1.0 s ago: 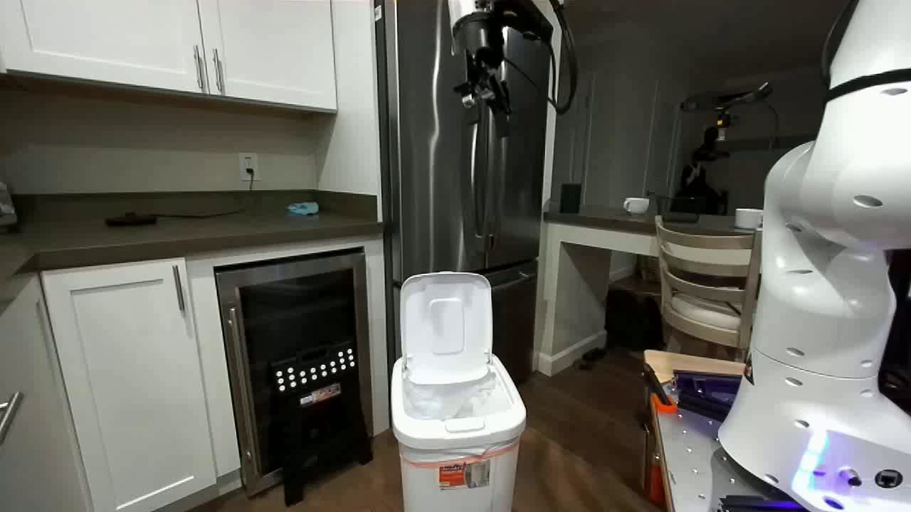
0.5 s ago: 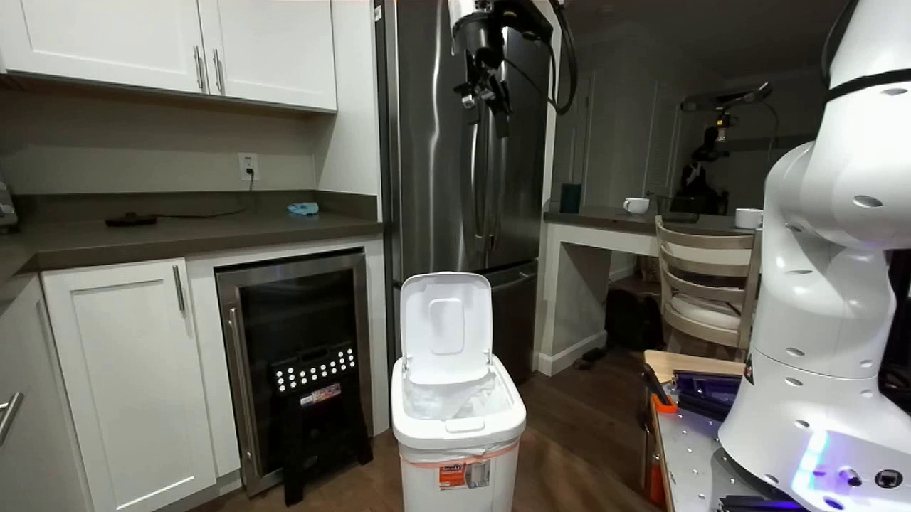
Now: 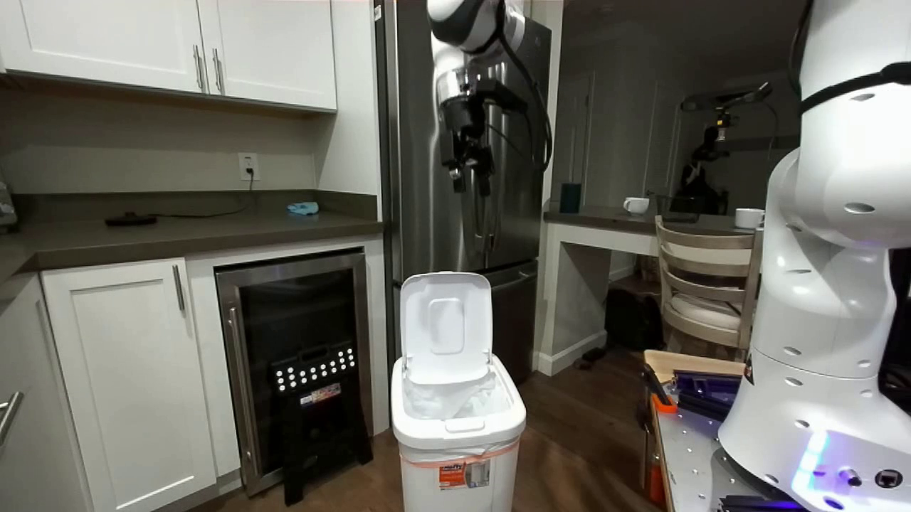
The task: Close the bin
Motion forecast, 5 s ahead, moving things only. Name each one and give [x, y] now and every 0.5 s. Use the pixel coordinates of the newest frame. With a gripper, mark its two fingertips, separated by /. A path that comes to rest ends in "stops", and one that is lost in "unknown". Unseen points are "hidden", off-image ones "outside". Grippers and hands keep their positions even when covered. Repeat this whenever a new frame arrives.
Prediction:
white bin lid: [446, 326] [446, 326] [446, 326] [446, 326] [446, 326] [446, 326] [446, 326] [447, 327] [448, 328] [449, 332] [452, 362]
gripper: [487, 194]/[463, 191] [465, 258]/[445, 264] [450, 277]/[430, 286] [430, 242]/[406, 247] [426, 261]/[409, 268] [423, 275]/[417, 278] [415, 265]/[414, 265] [420, 267]/[420, 267] [442, 280]/[442, 281] [454, 286]/[453, 287] [461, 343]/[461, 343]

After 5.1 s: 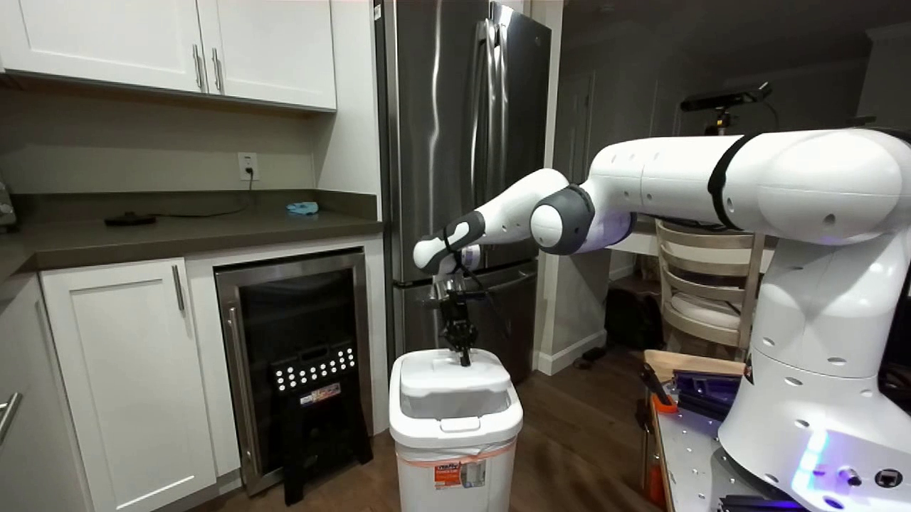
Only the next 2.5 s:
gripper: [468, 364]/[467, 364] [471, 386]/[470, 387] [446, 358]/[445, 358] [430, 304]/[429, 304] [431, 264]/[431, 264] [475, 229]/[474, 229]

